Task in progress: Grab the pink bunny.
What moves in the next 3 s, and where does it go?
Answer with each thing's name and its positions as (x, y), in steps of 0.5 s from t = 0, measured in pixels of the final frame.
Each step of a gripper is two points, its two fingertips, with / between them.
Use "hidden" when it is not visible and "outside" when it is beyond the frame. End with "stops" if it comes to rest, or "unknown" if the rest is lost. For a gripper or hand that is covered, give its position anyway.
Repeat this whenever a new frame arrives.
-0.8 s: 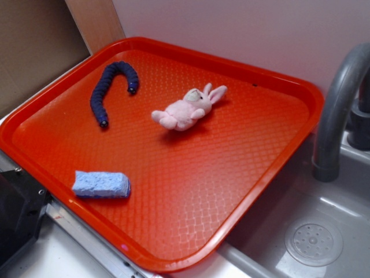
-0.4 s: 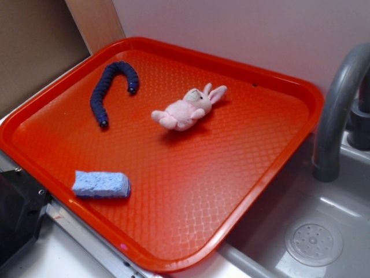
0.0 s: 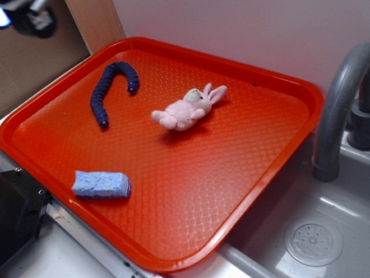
pink plush bunny: (187, 109) (187, 109) (187, 109) (187, 109) (191, 107) (182, 102) (146, 51)
robot's right gripper: (12, 16)/(47, 20) (102, 44)/(144, 47) (145, 64)/(185, 71) (167, 90)/(205, 101) (176, 110)/(211, 124) (175, 111)/(199, 121) (136, 57)/(158, 68)

